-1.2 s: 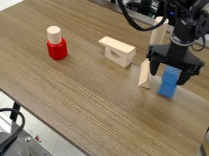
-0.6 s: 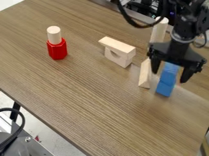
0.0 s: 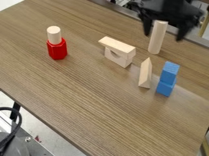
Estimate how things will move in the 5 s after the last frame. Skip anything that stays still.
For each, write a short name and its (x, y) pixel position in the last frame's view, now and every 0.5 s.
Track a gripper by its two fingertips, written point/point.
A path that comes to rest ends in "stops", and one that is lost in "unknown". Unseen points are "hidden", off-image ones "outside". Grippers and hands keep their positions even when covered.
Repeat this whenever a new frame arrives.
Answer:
short wooden cylinder: (54, 35) (54, 35) (54, 35) (54, 35) (54, 35) (55, 35) (58, 32) (86, 36) (129, 45) (171, 55) (178, 62)
black robot gripper: (147, 36)/(178, 41) (100, 17)/(127, 15) (71, 15)/(94, 8) (53, 23)/(75, 15) (50, 34)/(71, 24) (48, 40)/(67, 32) (51, 40)/(67, 35) (78, 43)/(95, 40) (119, 52)/(137, 52) (159, 61)/(180, 64) (166, 66)/(187, 72)

